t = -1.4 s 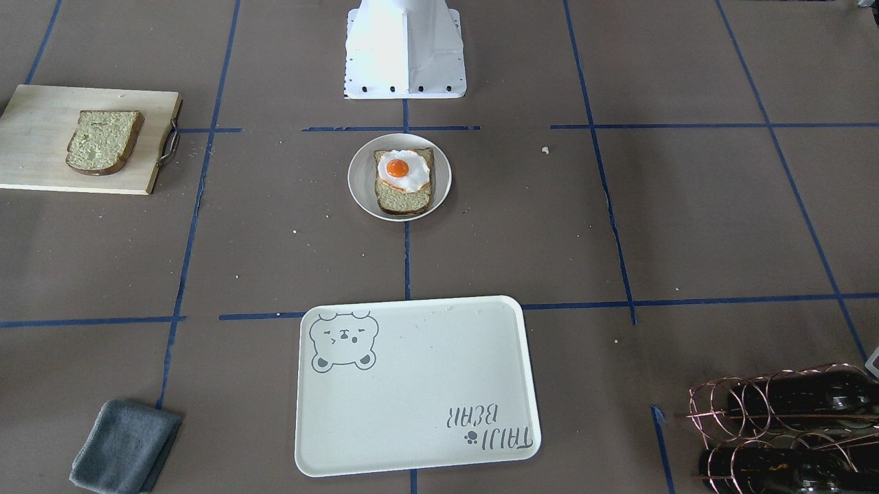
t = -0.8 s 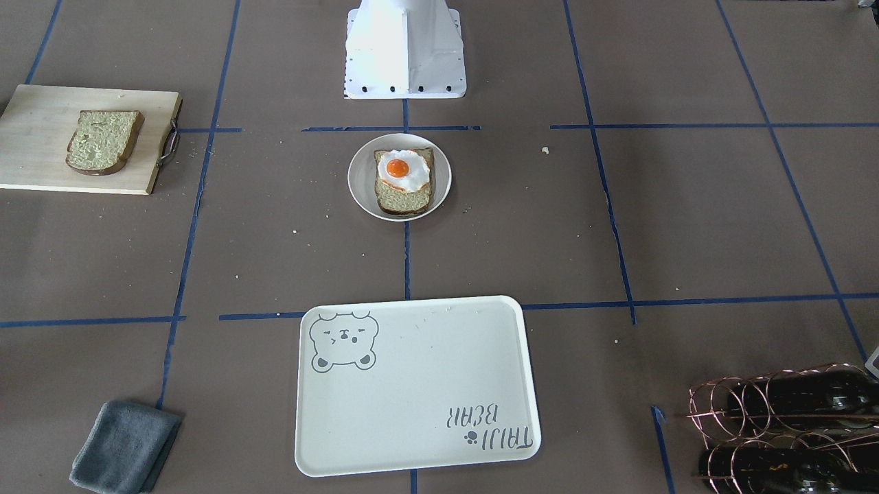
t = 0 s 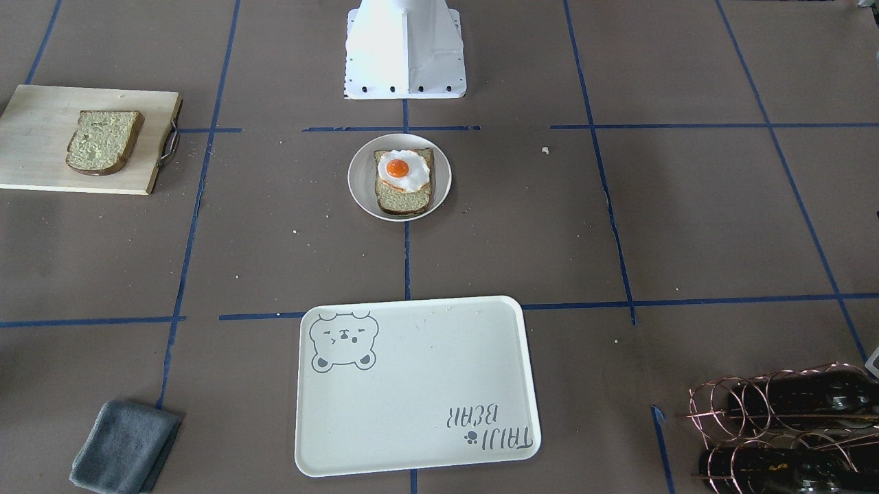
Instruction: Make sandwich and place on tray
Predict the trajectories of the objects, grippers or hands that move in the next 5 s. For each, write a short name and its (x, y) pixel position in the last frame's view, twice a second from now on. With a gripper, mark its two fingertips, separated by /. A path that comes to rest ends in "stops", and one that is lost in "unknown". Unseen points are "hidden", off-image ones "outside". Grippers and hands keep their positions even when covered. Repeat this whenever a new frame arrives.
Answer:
robot's left gripper: outside outside/(837, 224) (800, 239)/(752, 223) (740, 226)/(696, 211) stops
robot's right gripper: outside outside outside outside (50, 160)/(9, 163) (78, 136)/(34, 139) (86, 136)/(50, 138) (89, 134)/(57, 137) (89, 134)/(61, 137) (92, 134)/(64, 137) (86, 137)/(75, 138)

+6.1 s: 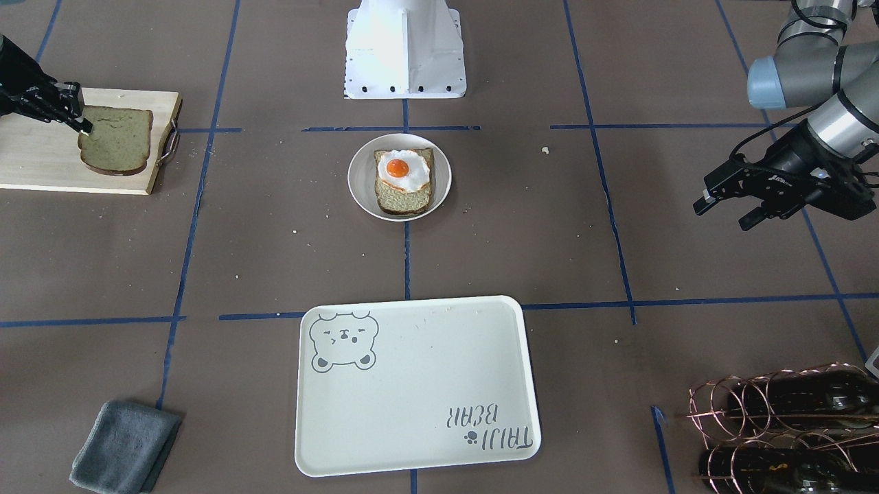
plain bread slice: (115, 140) (169, 148) (222, 156) (281, 162) (358, 163) (410, 165) (406, 170) stops
robot's left gripper: (739, 227)/(696, 212) (739, 227)/(696, 212) (738, 229)/(696, 215) (737, 230)/(695, 216) (736, 229)/(694, 215) (737, 230)/(695, 216) (734, 231)/(691, 216) (718, 234)/(675, 218) (612, 223)/(570, 210) (513, 198)/(473, 191) (477, 184)/(452, 180)
robot's right gripper: (88, 130)/(85, 131) (89, 123)/(87, 124) (187, 152)/(184, 153) (357, 154)/(354, 155) (390, 152)/(387, 153) (385, 158)/(382, 160) (381, 164)/(377, 166) (383, 165)/(354, 171) (332, 178)/(283, 178) (258, 196)/(204, 200) (200, 202)/(143, 209)

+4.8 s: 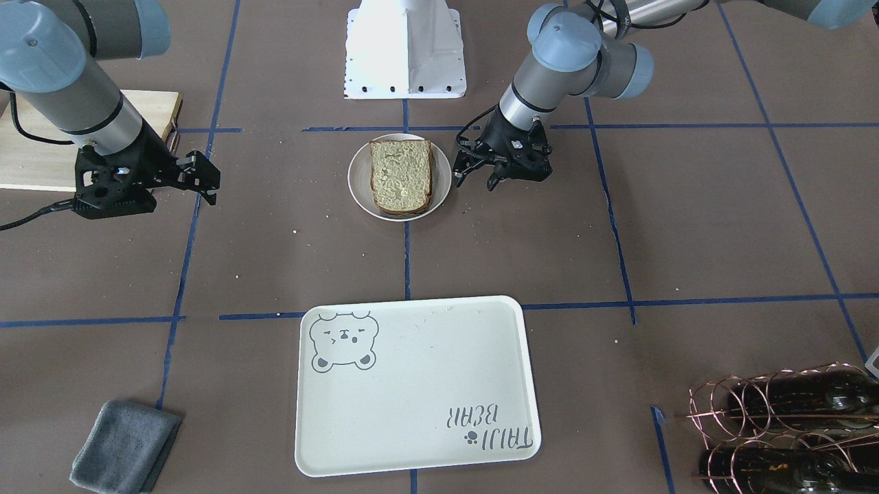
plain bread slice: (402, 176) (402, 176) (402, 176) (395, 172) (387, 174) (388, 208) (399, 284) (408, 342) (413, 383) stops
round white plate: (400, 177) (400, 177) (400, 177) (393, 174) (386, 176) (386, 208) (394, 282) (401, 340) (408, 383) stops
egg-topped bread slice: (404, 181) (404, 181) (404, 181) (397, 178) (390, 179) (390, 211) (400, 285) (407, 341) (412, 381) stops
robot's left gripper: (489, 189)/(456, 184) (465, 177)/(444, 174) (453, 175)/(434, 173) (443, 173)/(440, 172) (433, 168)/(431, 168) (434, 183)/(432, 183) (434, 249)/(432, 250) (441, 315)/(440, 317) (438, 334)/(437, 336) (438, 329)/(433, 335) (480, 310)/(453, 331)
robot's right gripper: (215, 202)/(158, 208) (191, 202)/(133, 210) (188, 202)/(131, 210) (188, 202)/(131, 209) (169, 202)/(111, 209) (118, 200)/(58, 209) (87, 195)/(27, 206) (71, 199)/(11, 209) stops

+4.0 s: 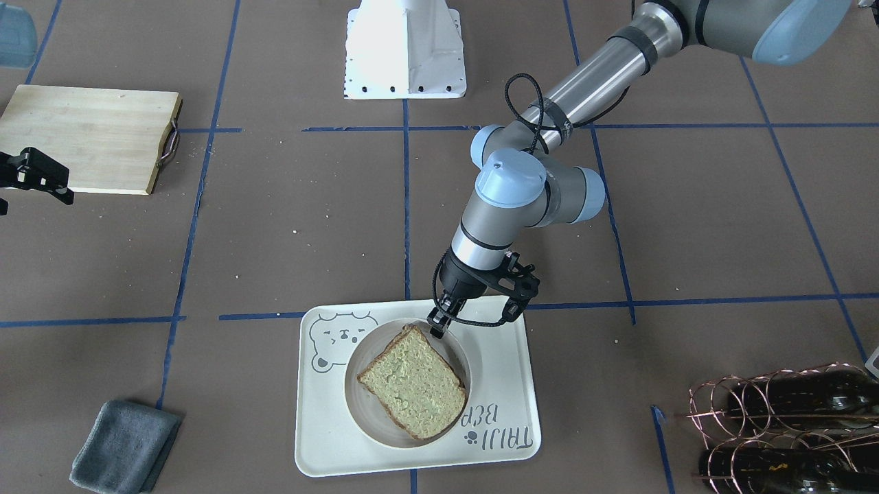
robot's left gripper: (438, 334)/(437, 336) (438, 329)/(433, 335) (479, 311)/(453, 332) (559, 277)/(519, 289) (708, 255)/(652, 256) (829, 248)/(766, 242) (852, 248)/(791, 243) outside/(835, 224) outside outside outside
robot's right gripper: (68, 200)/(7, 210) (69, 201)/(7, 211) (68, 204)/(6, 214) (29, 213)/outside outside outside outside outside outside outside outside

